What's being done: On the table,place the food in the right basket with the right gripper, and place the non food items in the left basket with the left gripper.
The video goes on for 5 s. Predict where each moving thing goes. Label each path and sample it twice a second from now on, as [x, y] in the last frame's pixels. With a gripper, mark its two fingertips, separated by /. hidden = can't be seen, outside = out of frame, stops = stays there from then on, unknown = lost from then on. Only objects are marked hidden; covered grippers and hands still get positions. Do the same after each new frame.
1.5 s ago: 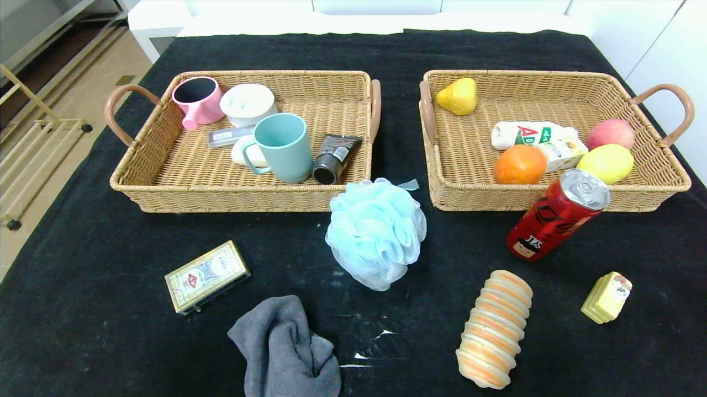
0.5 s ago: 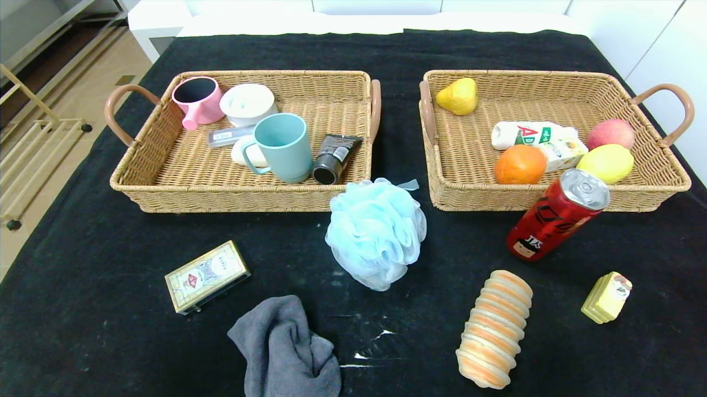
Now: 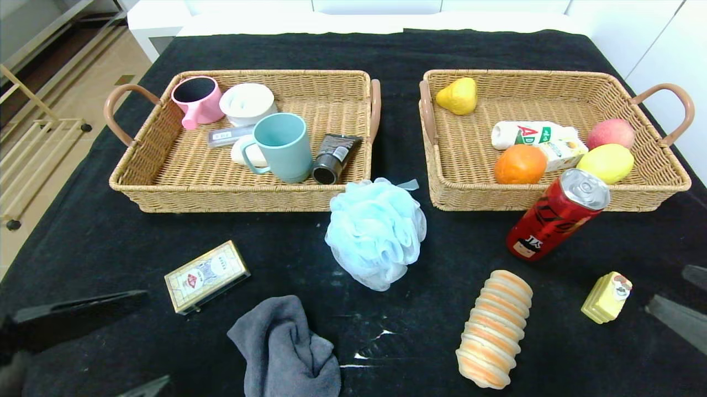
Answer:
left gripper: [148, 293]/[169, 378] [203, 282]/[241, 359] [250, 271]/[302, 340] [243, 266]/[295, 330] [237, 264]/[289, 330] [237, 264]/[289, 330] [237, 264]/[288, 330] [236, 264]/[287, 331] stops
right gripper: [647, 304]/[684, 270] [622, 298]/[661, 267] [600, 293]/[642, 265] [601, 287]/[649, 262] [564, 255]/[626, 243] [541, 228]/[602, 221] [527, 213]/[583, 207] [522, 207]/[573, 200] [525, 207]/[570, 200] [527, 207]/[569, 200] [533, 206]/[576, 198]

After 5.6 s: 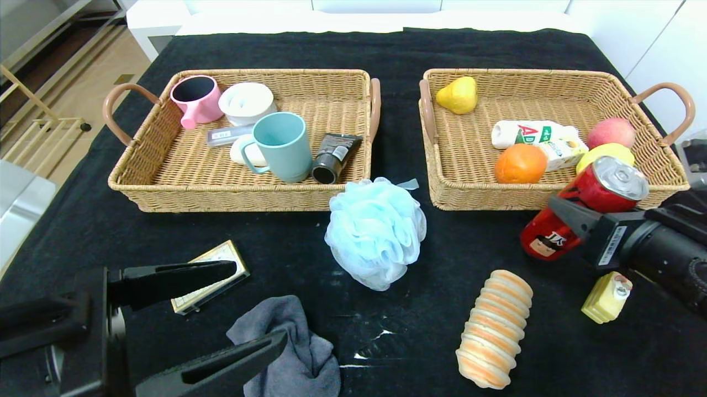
red soda can: [584, 207] [610, 175] [576, 104] [540, 97] [503, 101] [487, 109] [484, 114] [485, 118] stops
left gripper: [236, 265]/[286, 335] [237, 266]/[287, 337] [237, 265]/[286, 336] [232, 262]/[283, 333] [228, 258]/[278, 330] [222, 254]/[272, 329] [224, 257]/[273, 331] [226, 260]/[276, 334] [228, 262]/[277, 336] stops
right gripper: [549, 202]/[593, 195] [573, 168]/[617, 164] [541, 96]/[583, 96] [509, 90]/[547, 88] [479, 96]/[512, 91] [463, 103]/[497, 98] [460, 108]/[495, 102] [461, 112]/[502, 103] [459, 116]/[509, 104] [462, 125]/[514, 113] [470, 137]/[525, 125]

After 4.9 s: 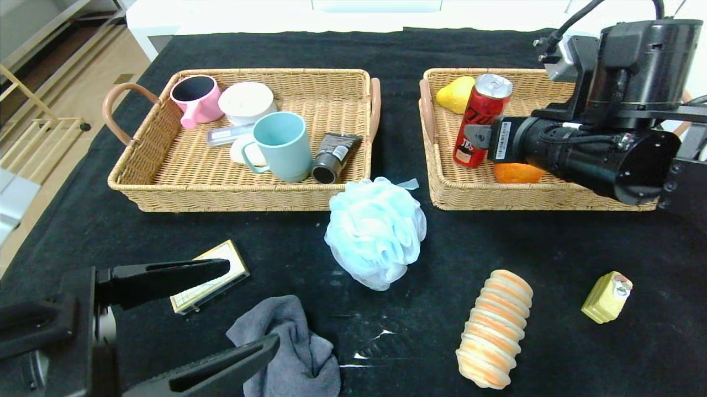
left gripper: [230, 264]/[278, 340] [230, 264]/[278, 342] [230, 264]/[278, 345] [230, 265]/[277, 348] [230, 266]/[278, 350] [231, 268]/[278, 352] stops
right gripper: [464, 132]/[519, 120] [510, 169]/[564, 154] [555, 205]/[610, 189] [597, 240]/[651, 222] [590, 253]/[643, 246] [582, 265]/[634, 269] [576, 273]/[626, 288] [570, 276]/[621, 298] [588, 293]/[622, 303] stops

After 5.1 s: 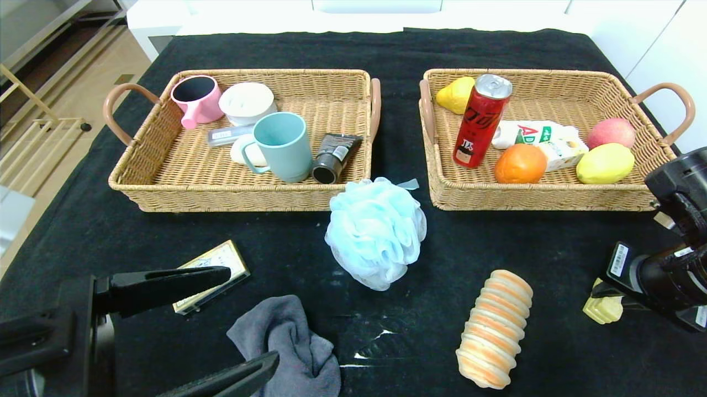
small yellow snack pack: [608, 299] [605, 258] [602, 217] [599, 177] [590, 148] [584, 133] [575, 151] [571, 166] stops
right gripper: [591, 294]/[622, 302] [588, 254]/[619, 261] [584, 214]/[617, 219] [581, 175]/[614, 179] [574, 146]/[604, 151] [570, 132]/[598, 138] [561, 137]/[594, 153] [553, 137]/[597, 157] [550, 173]/[598, 186] [540, 217]/[591, 224] [503, 259]/[556, 271]

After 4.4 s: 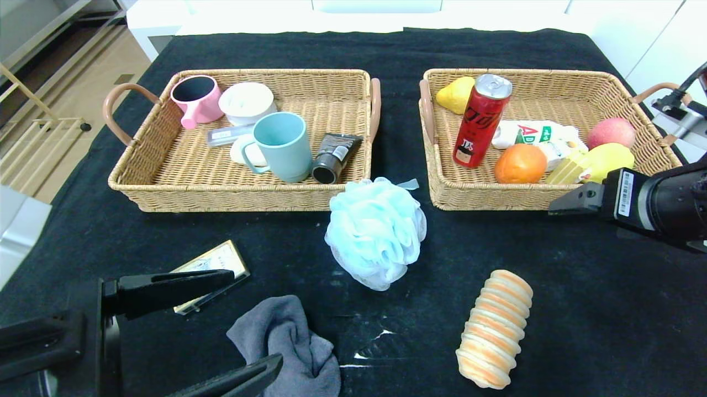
striped bread roll: [494, 329] [494, 329] [494, 329] [494, 329] [497, 331] [497, 331] [496, 332] [500, 332] [508, 328] [532, 287] [556, 246]
right gripper: [548, 208]/[598, 215] [511, 250]/[563, 262] [473, 292]/[528, 308] [462, 307]/[519, 327] [471, 316]/[516, 330] [475, 319]/[515, 331] [478, 320]/[513, 331] [484, 320]/[517, 330] [494, 315]/[525, 325] [519, 276]/[550, 286] [545, 237]/[574, 247]

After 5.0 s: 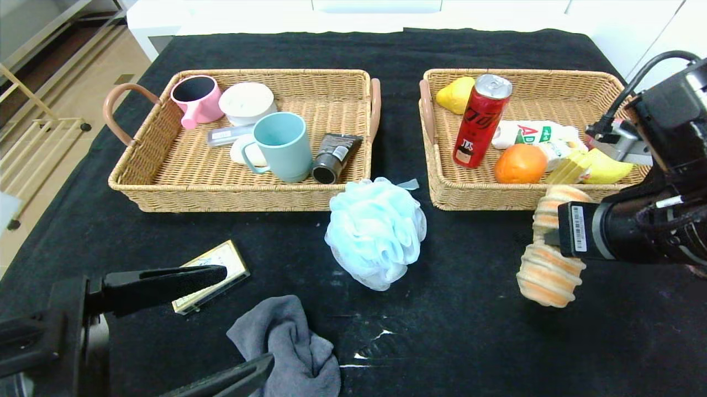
striped bread roll: [556, 246] [565, 197] [574, 147] [580, 108] [576, 107] [572, 105] [571, 105] [565, 106] [572, 109] [587, 110] [587, 110]
right gripper: [545, 237]/[574, 247] [551, 190]/[582, 199] [557, 143]/[589, 152] [561, 105]/[593, 113] [553, 104]/[589, 113] [546, 102]/[584, 112] [537, 100]/[583, 113] [527, 103]/[584, 119] [520, 127]/[576, 133] [495, 186]/[552, 175] [473, 267]/[520, 225]

